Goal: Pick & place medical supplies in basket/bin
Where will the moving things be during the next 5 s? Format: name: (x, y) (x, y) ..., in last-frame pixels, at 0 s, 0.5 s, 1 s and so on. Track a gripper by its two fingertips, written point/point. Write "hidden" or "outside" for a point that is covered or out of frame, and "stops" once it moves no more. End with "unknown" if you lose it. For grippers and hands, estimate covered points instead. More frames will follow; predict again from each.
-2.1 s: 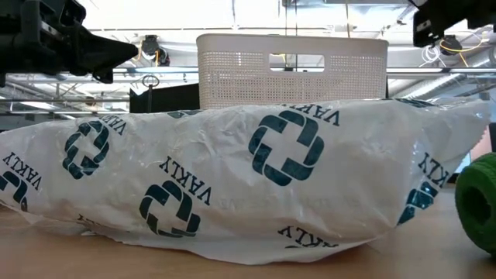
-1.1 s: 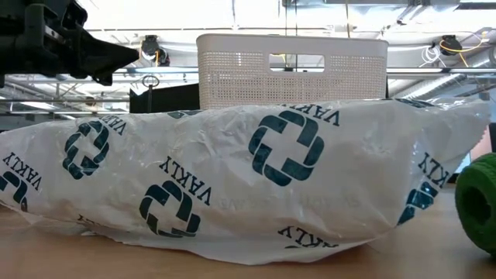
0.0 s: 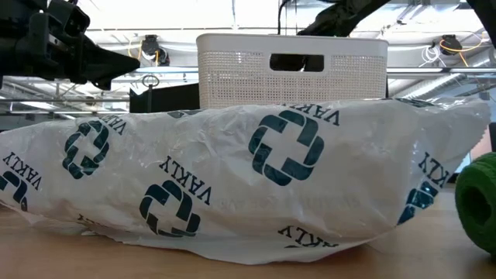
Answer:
robot's left gripper: (138, 62)/(137, 60) (138, 60)/(137, 59) (139, 61)/(137, 60) (139, 62)/(138, 60) (140, 63)/(139, 62) (140, 71)/(139, 70) (140, 71)/(139, 70) (128, 20)/(125, 18) (130, 41)/(126, 41) (109, 52)/(51, 67) (128, 111)/(65, 141)
robot's right gripper: (299, 136)/(297, 137) (296, 136)/(295, 136) (290, 98)/(289, 99) outside outside (388, 16)/(388, 16) (385, 29)/(385, 29) (384, 31)/(384, 31) (373, 40)/(373, 40) (372, 42)/(372, 42) (371, 43)/(371, 43)

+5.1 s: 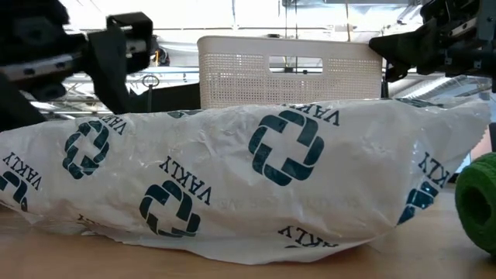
white VAKLY plastic package: (240, 178) (244, 177) (250, 164) (226, 113) (203, 61) (180, 9) (259, 34) hidden hidden hidden hidden
robot's left gripper: (133, 120)/(75, 147) (135, 122)/(96, 134) (127, 105)/(126, 105) outside outside outside outside (275, 72)/(275, 72) (277, 99)/(277, 99) (276, 80)/(281, 74) outside

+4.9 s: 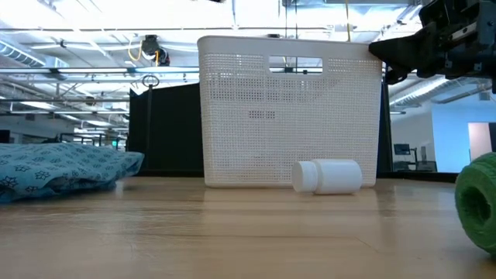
white pill bottle: (327, 177) (327, 177) (327, 177) (327, 177) (327, 177) (327, 177) (328, 177) (319, 139) hidden hidden hidden
robot's left gripper: (222, 3)/outside (157, 11)/(157, 10) (131, 53)/(130, 53) (133, 65)/(133, 65) stops
robot's right gripper: (371, 47)/(371, 47) (373, 44)/(373, 44) (377, 22)/(377, 22) outside (350, 51)/(323, 64) (342, 149)/(320, 140) (337, 184)/(319, 169) (322, 137)/(312, 134) outside outside outside

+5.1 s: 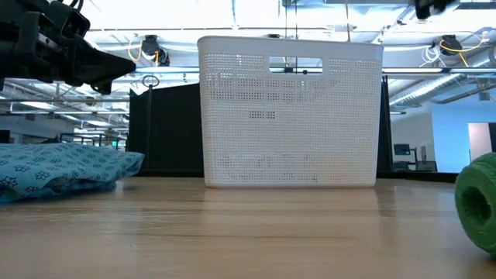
robot's left gripper: (134, 65)/(132, 64) (134, 65)/(132, 64) (135, 60)/(133, 58) (138, 61)/(137, 59) (138, 61)/(137, 60) (140, 60)/(140, 59) (140, 58)/(140, 57) (140, 64)/(140, 62) (140, 71)/(140, 69) (140, 74)/(139, 73) (137, 74)/(136, 72)
robot's right gripper: outside outside outside outside (268, 72)/(272, 76) (248, 105)/(252, 108) (255, 112)/(261, 115) (258, 73)/(265, 80) outside outside (383, 20)/(383, 20)

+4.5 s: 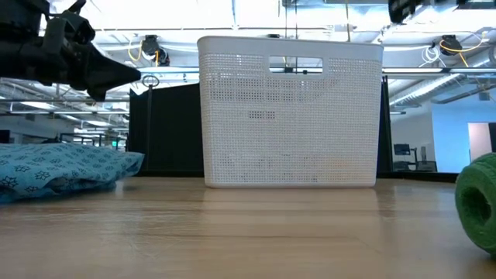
green bandage roll: (487, 203) (487, 203) (487, 203) (487, 203) (487, 203) (487, 203) hidden hidden (494, 190) hidden (399, 5)
robot's left gripper: (140, 74)/(139, 73) (137, 74)/(136, 72) (135, 72)/(133, 70) (134, 76)/(132, 73) (134, 79)/(132, 77) (135, 73)/(133, 71) (135, 71)/(133, 69) (135, 71)/(133, 69) (134, 74)/(132, 72) (133, 81)/(131, 79) (134, 79)/(132, 77)
robot's right gripper: outside (383, 20)/(383, 20) (384, 17)/(384, 17) outside outside outside/(484, 80) outside outside outside outside outside

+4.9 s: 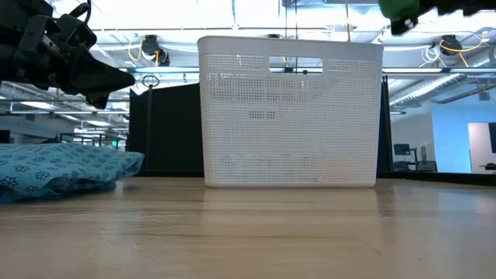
green bandage roll: (399, 5) hidden hidden (273, 26) hidden hidden hidden hidden hidden hidden hidden
white perforated basket: (290, 112) (290, 112) (290, 112) (290, 112) (290, 112) (283, 114) (274, 115) (274, 115) (277, 115) stops
robot's right gripper: outside outside outside (280, 5)/(281, 7) (270, 90)/(271, 90) (264, 124)/(264, 124) (274, 144)/(274, 143) (291, 129)/(291, 129) (304, 148)/(304, 148) (309, 160)/(308, 160) (308, 162)/(306, 160)

